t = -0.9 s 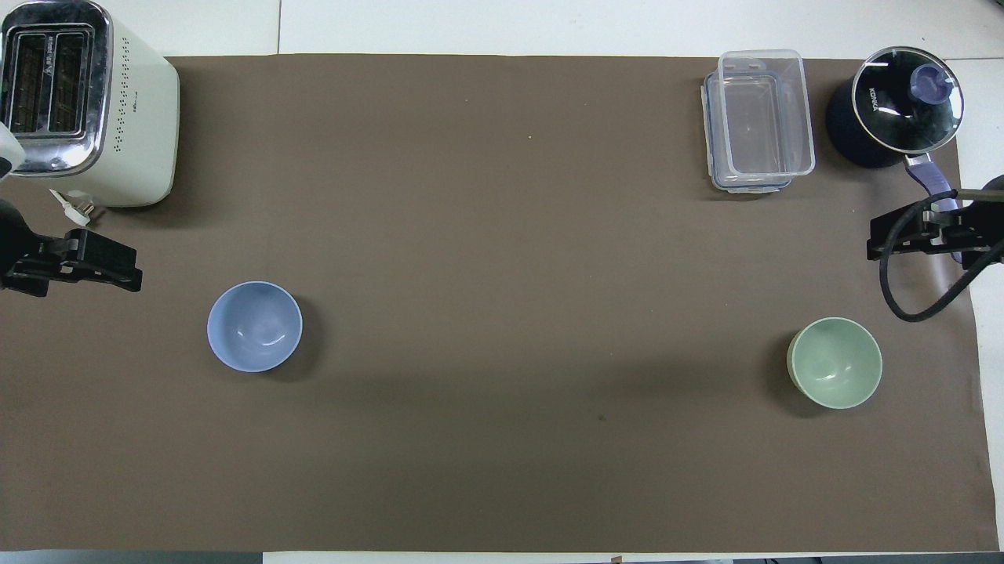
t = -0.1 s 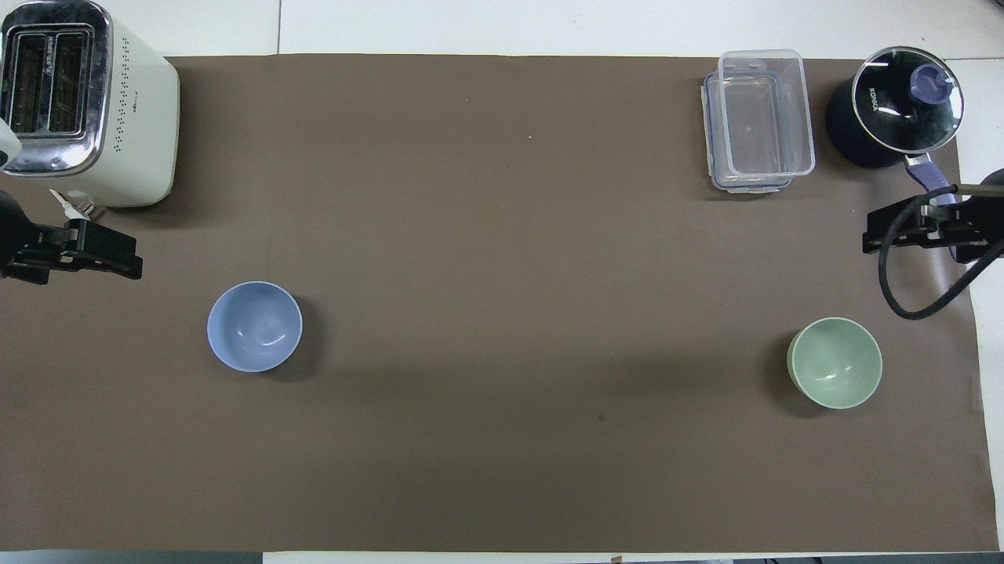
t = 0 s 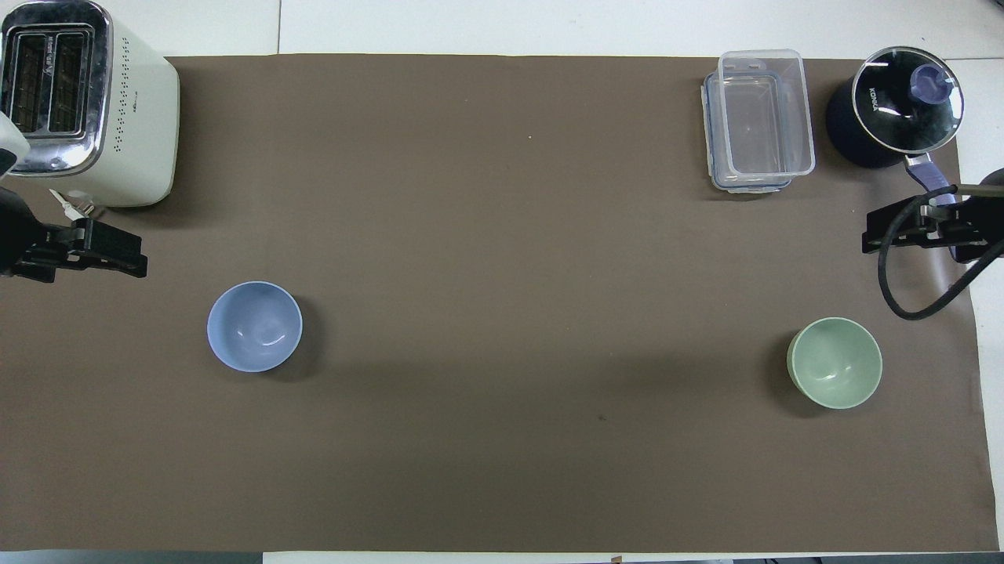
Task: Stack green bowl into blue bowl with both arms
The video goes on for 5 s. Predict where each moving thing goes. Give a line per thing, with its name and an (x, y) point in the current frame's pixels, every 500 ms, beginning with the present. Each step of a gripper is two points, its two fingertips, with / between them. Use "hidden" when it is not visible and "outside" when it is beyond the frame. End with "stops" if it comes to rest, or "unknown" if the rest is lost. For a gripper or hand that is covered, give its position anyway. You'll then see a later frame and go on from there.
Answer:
blue bowl: (254, 326) (254, 326) (254, 326) (254, 326) (262, 321) (290, 294) (465, 305) (515, 332) stops
green bowl: (835, 362) (835, 362) (835, 362) (835, 362) (835, 362) (835, 362) (835, 362) (834, 362) (828, 355) (788, 323) (645, 316)
robot's left gripper: (135, 264)/(48, 270) (202, 285)/(133, 283) (230, 309)/(172, 303) (238, 320)/(192, 314) (219, 317)/(216, 317) (226, 282)/(223, 282) (435, 317)/(432, 317) (472, 336)/(469, 337) (472, 325)/(451, 328) (301, 256)/(231, 268) (133, 273)/(51, 277)
robot's right gripper: (958, 251)/(869, 243) (955, 251)/(866, 243) (953, 272)/(870, 266) (937, 336)/(869, 336) (912, 354)/(852, 357) (902, 356)/(847, 360) (897, 356)/(847, 360) (877, 357)/(857, 359) (874, 356)/(872, 356) (850, 318)/(847, 318) (707, 306)/(704, 307)

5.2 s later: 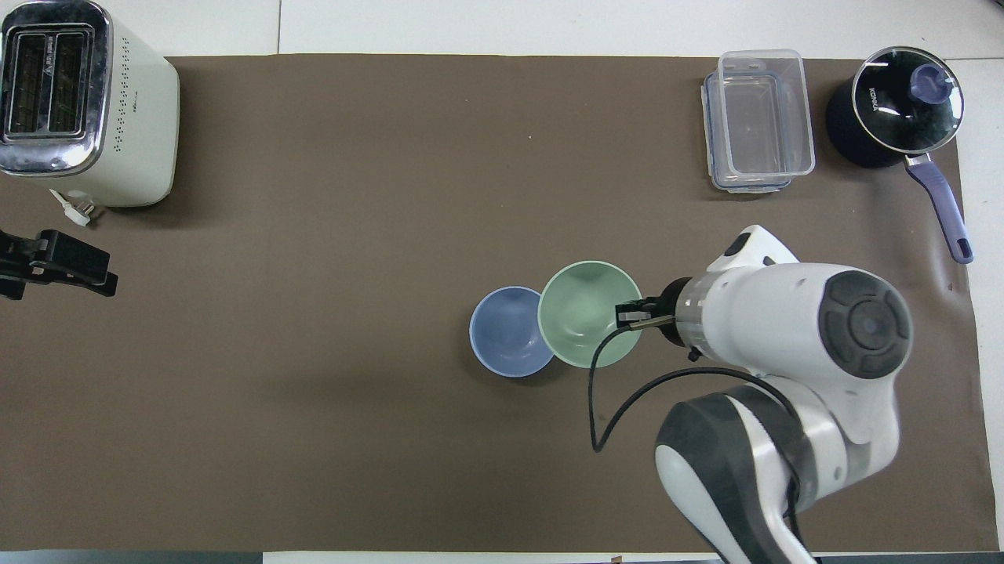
green bowl: (590, 313) (511, 328) stops
robot's right gripper: (646, 307)/(643, 307) (553, 316)/(550, 317) (555, 326)/(553, 326) (557, 323)/(554, 324) (560, 325)/(558, 326) (561, 320)/(556, 322) (588, 309)/(539, 323) (696, 298)/(634, 304) (818, 281)/(752, 274) (865, 277)/(796, 267) (906, 250)/(829, 239)

